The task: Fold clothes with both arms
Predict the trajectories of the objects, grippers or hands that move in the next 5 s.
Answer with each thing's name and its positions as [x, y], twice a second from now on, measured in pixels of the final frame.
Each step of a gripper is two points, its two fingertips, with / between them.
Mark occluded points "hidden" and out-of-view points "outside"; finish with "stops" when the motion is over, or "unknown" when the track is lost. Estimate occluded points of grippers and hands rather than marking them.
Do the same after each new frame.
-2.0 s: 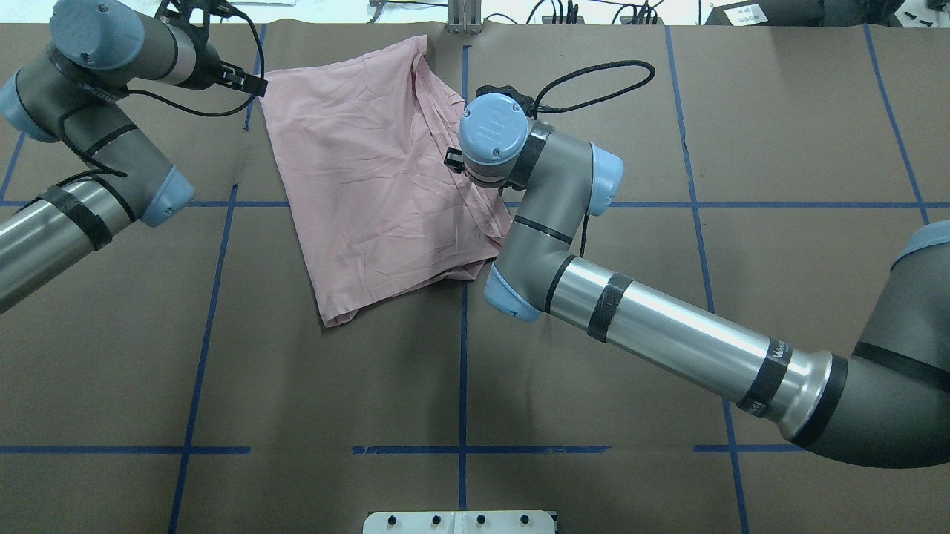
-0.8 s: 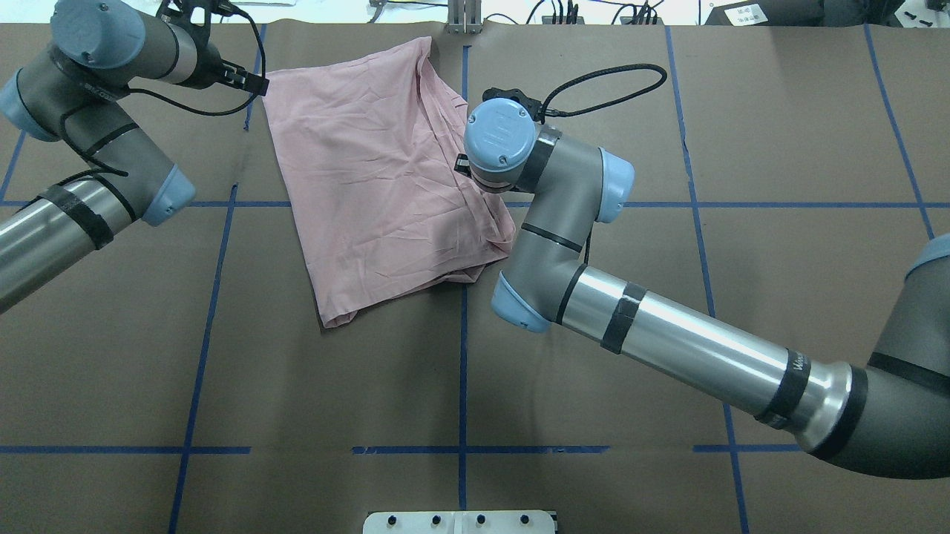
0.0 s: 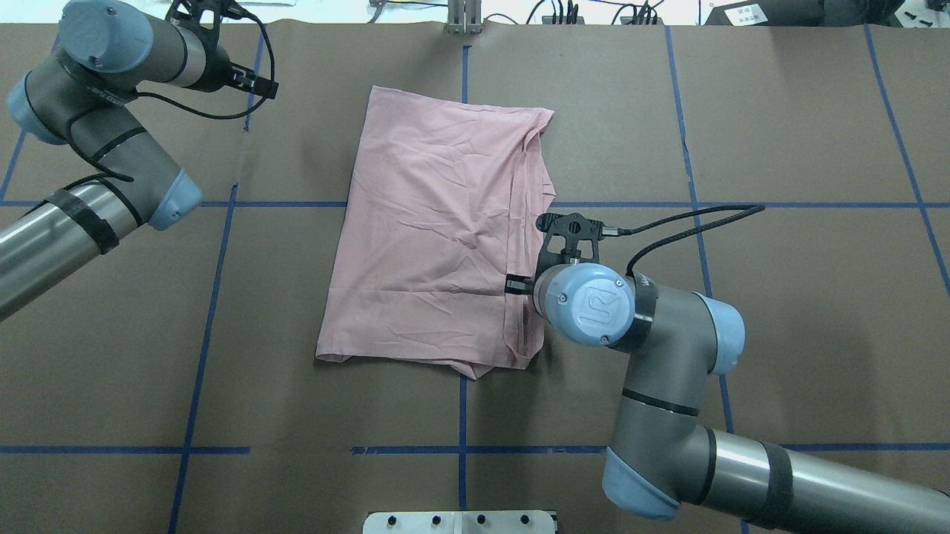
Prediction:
pink shirt: [444, 233] [460, 247] [467, 250] [474, 254] stops
robot's left gripper: [229, 69]/[275, 89] [234, 72]/[280, 92] [244, 78]/[289, 97] [256, 94]/[302, 112] [314, 202]/[361, 211] [362, 326]/[413, 327] [364, 358]/[402, 357] [361, 376]/[398, 375] [371, 391]/[397, 391] [360, 392]/[394, 392] [355, 395]/[387, 390]
robot's right gripper: [537, 284]/[538, 284] [563, 301]/[564, 301] [582, 304]/[582, 304] [577, 309]/[615, 310] [596, 319]/[655, 322] stops

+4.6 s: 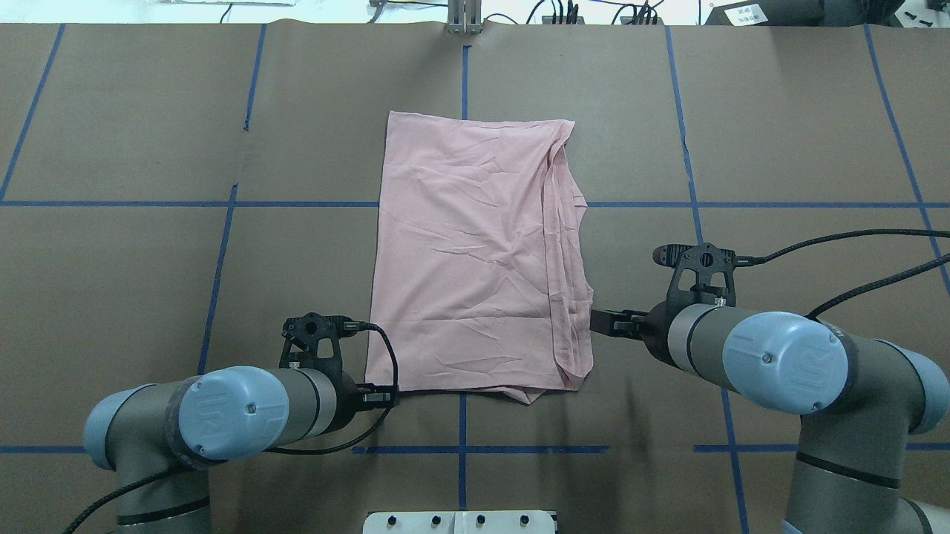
robot's left gripper: [355, 392]/[392, 392] [356, 395]/[386, 390] [355, 391]/[383, 385] [356, 392]/[383, 385] [361, 390]/[384, 384] [366, 388]/[386, 384] [377, 386]/[378, 386] [379, 386]/[380, 386] stops
robot's right gripper: [600, 317]/[659, 322] [601, 317]/[659, 322] [601, 317]/[659, 322] [602, 316]/[660, 321] [602, 316]/[660, 321] [602, 316]/[660, 321] [594, 320]/[652, 327] [534, 325]/[583, 345] [527, 347]/[567, 371] [529, 362]/[565, 385] [525, 354]/[559, 377]

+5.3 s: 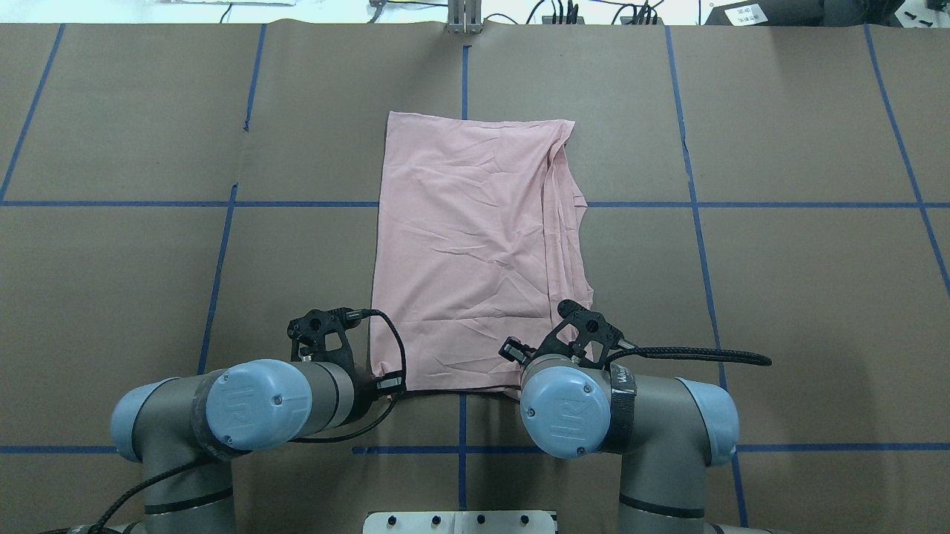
pink shirt: [478, 257] [478, 257] [478, 257] [478, 257] [478, 257] [478, 257] [479, 257] [477, 276] [473, 301] [469, 323] [468, 308]
robot's left gripper: [385, 386]/[386, 385] [385, 386]/[385, 385] [384, 385]/[385, 385] [385, 385]/[386, 385] [386, 385]/[387, 385] [386, 385]/[387, 385] [389, 385]/[390, 385] [374, 406]/[376, 406] [347, 427]/[349, 427] [361, 402]/[362, 402] [370, 349]/[371, 349]
robot's right gripper: [525, 353]/[560, 375] [527, 354]/[561, 377] [529, 356]/[560, 376] [534, 357]/[556, 372] [535, 356]/[555, 370] [545, 362]/[548, 364] [545, 358]/[547, 359] [550, 363]/[553, 365] [562, 395]/[565, 397] [558, 385]/[561, 387] [546, 332]/[549, 334]

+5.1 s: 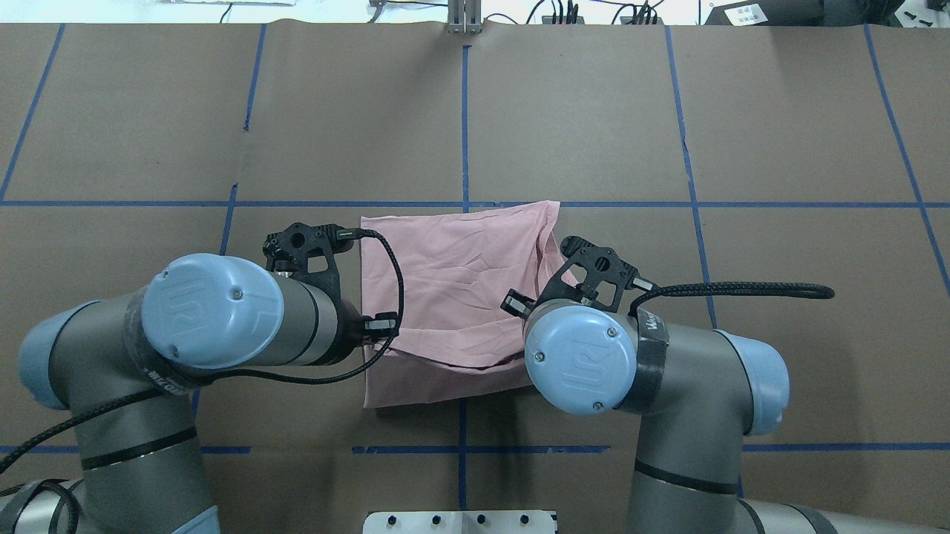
pink shirt: [468, 306] [468, 295] [468, 287] [468, 279] stops
robot's left gripper: [371, 334]/[372, 334] [371, 270]/[372, 269] [337, 188]/[355, 189] [283, 151]/[335, 162] [163, 110]/[217, 137] outside/[4, 73] outside outside outside stops
robot's right gripper: [543, 315]/[546, 316] [533, 263]/[536, 264] [524, 179]/[549, 189] [550, 140]/[601, 153] [670, 134]/[732, 134] [900, 148]/outside outside outside outside stops

